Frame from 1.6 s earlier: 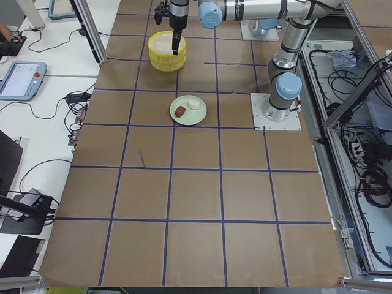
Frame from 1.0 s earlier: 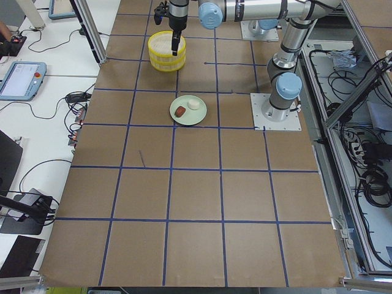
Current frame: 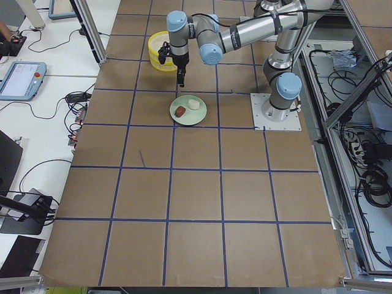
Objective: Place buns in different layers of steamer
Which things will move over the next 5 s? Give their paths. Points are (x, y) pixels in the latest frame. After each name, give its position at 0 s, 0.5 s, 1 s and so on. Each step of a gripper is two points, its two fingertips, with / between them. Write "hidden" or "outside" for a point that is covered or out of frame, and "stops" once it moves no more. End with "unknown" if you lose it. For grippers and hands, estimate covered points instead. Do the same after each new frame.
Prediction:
white bun: (194, 104) (194, 104) (194, 104) (193, 104) (192, 104) (190, 102) (179, 87) (169, 73) (165, 60) (165, 51) (167, 47)
yellow steamer layer: (167, 47) (167, 47) (167, 47) (167, 47) (167, 47) (167, 45) (167, 33) (168, 22) (168, 16) (169, 13) (169, 12)
robot's left gripper: (182, 86)/(184, 74) (183, 98)/(185, 85) (185, 106)/(186, 94) (192, 109)/(192, 97) (196, 109)/(196, 99) (190, 103)/(190, 101) (181, 88)/(181, 87) (171, 75)/(171, 74) (162, 52)/(162, 51) (161, 41)/(160, 40) (168, 49)/(165, 41)
robot's right gripper: outside outside (173, 7)/outside (168, 34)/(170, 26) (168, 41)/(170, 33) (169, 36)/(169, 34) (170, 33)/(170, 32) (170, 11)/(170, 11) (171, 2)/(171, 1) stops

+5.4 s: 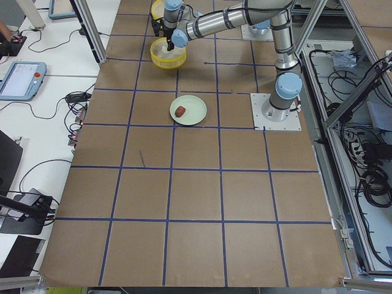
brown bun: (180, 111) (180, 111) (180, 111) (180, 111) (180, 111) (180, 111) (177, 106) (175, 101) (171, 93) (165, 77) (160, 55)
yellow steamer layer: (168, 12) (166, 21) (164, 30) (163, 38) (164, 40) (166, 42) (166, 43) stops
robot's left gripper: (169, 51)/(166, 38) (166, 51)/(164, 38) (158, 61)/(160, 49) (166, 86)/(169, 73) (176, 104)/(179, 91) (179, 111)/(182, 98) (180, 113)/(182, 104) (176, 106)/(176, 105) (173, 96)/(173, 95) (165, 78)/(165, 77) (161, 51)/(161, 50)
robot's right gripper: (171, 2)/(171, 1) (171, 2)/(171, 1) (168, 13)/(168, 12) (170, 29)/(171, 28) (172, 32)/(172, 31) (173, 32)/(174, 31) (175, 34)/(176, 33) (174, 35)/(176, 31) (169, 20)/(174, 11) outside outside

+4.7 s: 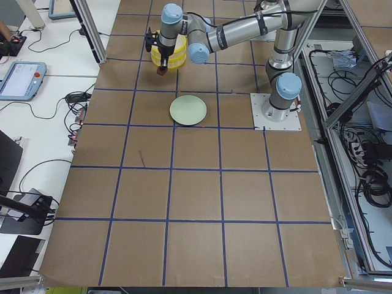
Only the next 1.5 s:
brown bun: (162, 70) (158, 43) (159, 42) (160, 46)
robot's left gripper: (162, 66)/(162, 65) (160, 42)/(159, 41) (160, 42)/(158, 37) (161, 47)/(159, 34)

